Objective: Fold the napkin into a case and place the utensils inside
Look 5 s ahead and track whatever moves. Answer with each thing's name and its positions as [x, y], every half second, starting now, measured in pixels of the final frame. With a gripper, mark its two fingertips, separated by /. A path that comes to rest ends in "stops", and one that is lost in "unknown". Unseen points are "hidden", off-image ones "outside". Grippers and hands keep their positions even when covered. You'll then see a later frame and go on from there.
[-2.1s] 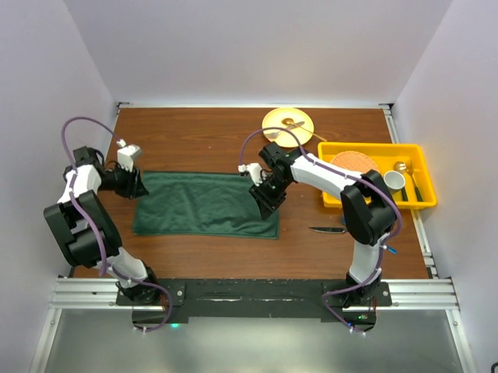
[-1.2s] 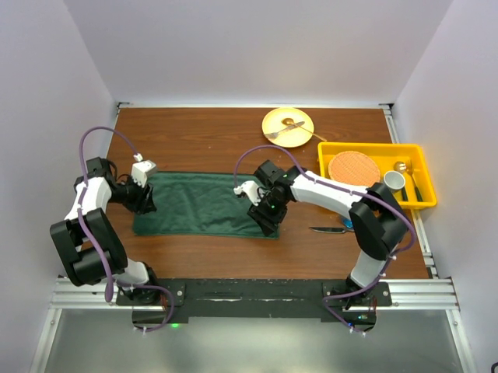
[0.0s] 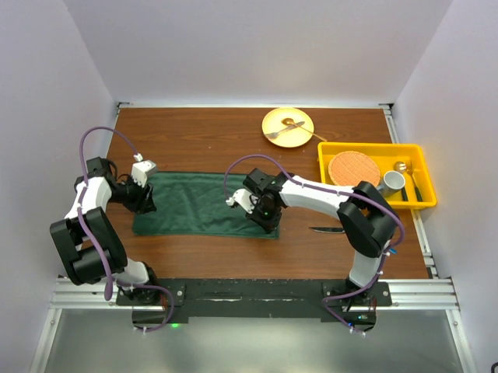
robot's left gripper: [149, 203]/[156, 209] [149, 203]/[156, 209] [149, 204]/[156, 209] [149, 203]/[155, 208] [149, 203]/[155, 208] [148, 202]/[155, 207] [148, 202]/[155, 207] [148, 202]/[155, 207] [148, 203]/[155, 208] [150, 183]/[155, 186] [157, 178]/[160, 179]
robot's right gripper: [268, 232]/[268, 232] [269, 233]/[271, 227] [270, 236]/[272, 230] [271, 233]/[271, 233] [267, 238]/[269, 233] [269, 242]/[270, 237] [269, 239]/[269, 237] [269, 236]/[269, 235] [272, 242]/[272, 241] [261, 218]/[265, 208] [264, 197]/[268, 193]

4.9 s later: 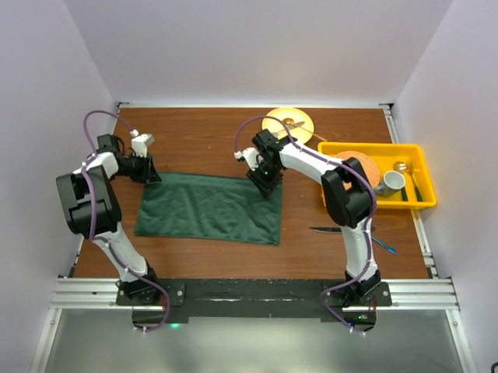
dark green cloth napkin: [209, 208] [207, 213] [203, 220] [203, 221] [203, 213] stops
robot's left gripper: [158, 179]/[160, 179] [161, 161]/[166, 162] [152, 162]/[160, 166] [160, 193]/[164, 194] [163, 162]/[170, 166] [150, 150]/[159, 155] [155, 158]/[163, 164] [163, 162]/[163, 162] [165, 161]/[165, 161] [182, 173]/[182, 173] [144, 161]/[159, 166]
robot's right gripper: [264, 197]/[268, 193] [260, 222]/[263, 218] [247, 219]/[249, 215] [248, 224]/[248, 224] [247, 225]/[248, 224] [242, 211]/[244, 210] [248, 207]/[249, 206] [249, 206]/[250, 204] [252, 206]/[253, 205] [255, 203]/[256, 203] [255, 203]/[256, 202]

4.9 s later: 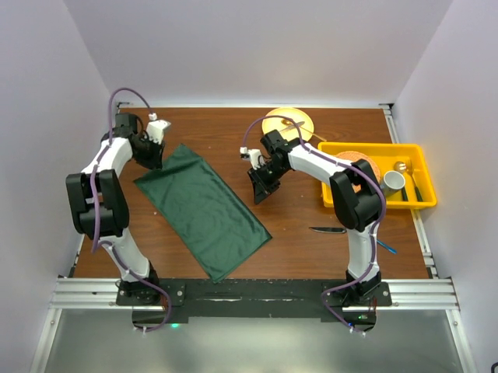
dark green cloth napkin: [203, 211] [203, 211] [203, 210] [202, 208] [215, 221] [219, 228] stops
robot's left gripper: [157, 165]/[162, 167] [146, 161]/[160, 166] [157, 165]/[164, 168] [164, 164]/[164, 164] [207, 192]/[207, 192] [209, 203]/[214, 212] [193, 191]/[197, 195] [205, 191]/[209, 199] [213, 198]/[215, 206] [198, 218]/[198, 218] [176, 216]/[175, 231]
robot's right gripper: [255, 203]/[256, 202] [255, 205]/[256, 204] [256, 206]/[257, 205] [256, 205]/[258, 204] [263, 200]/[264, 200] [265, 201]/[268, 200] [247, 207]/[249, 205] [245, 213]/[246, 212] stops

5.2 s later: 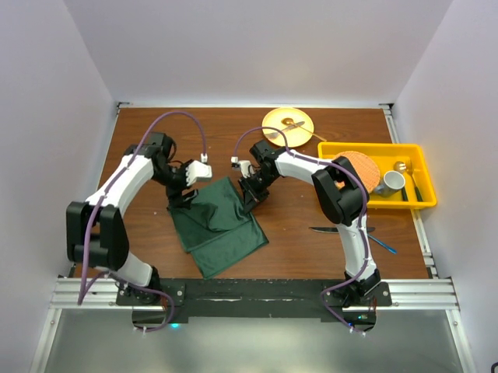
dark green cloth napkin: [217, 227] [217, 227] [219, 231] [220, 232] [220, 232] [220, 224] [220, 214] stops
robot's left gripper: [190, 189]/[191, 207] [208, 194]/[208, 210] [197, 217]/[195, 228] [172, 247]/[169, 255] [197, 203]/[199, 213] [206, 208]/[207, 212] [210, 188]/[214, 201] [217, 215]/[220, 228] [217, 219]/[217, 221] [222, 215]/[222, 215] [224, 214]/[224, 218]
robot's right gripper: [245, 213]/[246, 213] [245, 213]/[246, 213] [245, 213]/[246, 213] [246, 213]/[246, 212] [249, 208]/[250, 208] [265, 226]/[265, 226] [265, 217]/[268, 216] [261, 226]/[265, 225] [262, 229]/[264, 229] stops

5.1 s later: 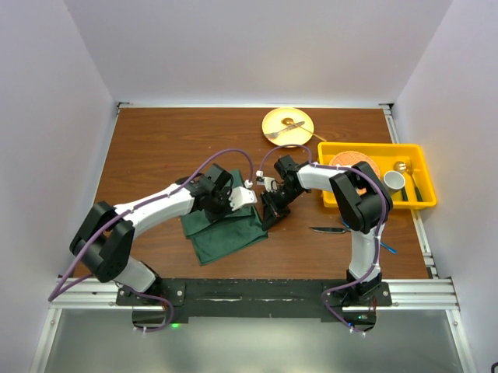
robot's left gripper: [220, 214]/[221, 217] [214, 218]/[215, 225] [214, 221]/[215, 229] [216, 222]/[217, 231] [216, 223]/[216, 228] [214, 219]/[215, 223] [216, 220]/[216, 220] [221, 226]/[221, 226] [224, 229]/[224, 229] [228, 233]/[228, 233] [227, 240]/[227, 240]
robot's right gripper: [263, 230]/[264, 229] [263, 230]/[264, 230] [263, 230]/[264, 230] [263, 230]/[264, 230] [263, 230]/[264, 230] [263, 230]/[264, 230] [263, 230]/[264, 230] [262, 230]/[264, 230] [272, 230]/[274, 229] stops

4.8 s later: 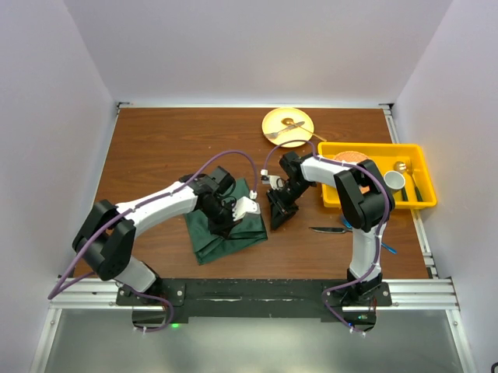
dark green cloth napkin: [224, 221] [225, 221] [225, 221] [225, 222] [218, 207] [219, 203] stops
robot's left gripper: [228, 237]/[228, 237] [228, 242]/[228, 242] [228, 243]/[228, 244] [227, 234]/[228, 247] [185, 166]/[202, 179] [181, 184]/[192, 182] [188, 192]/[188, 192] [211, 202]/[213, 207] [225, 229]/[224, 240] [228, 238]/[228, 240] [232, 230]/[232, 230]
robot's right gripper: [271, 228]/[273, 228] [268, 228]/[273, 228] [262, 229]/[268, 229] [264, 235]/[264, 235] [257, 195]/[258, 195] [254, 189]/[262, 183] [246, 185]/[253, 182] [251, 194]/[255, 193] [257, 189]/[260, 188] stops

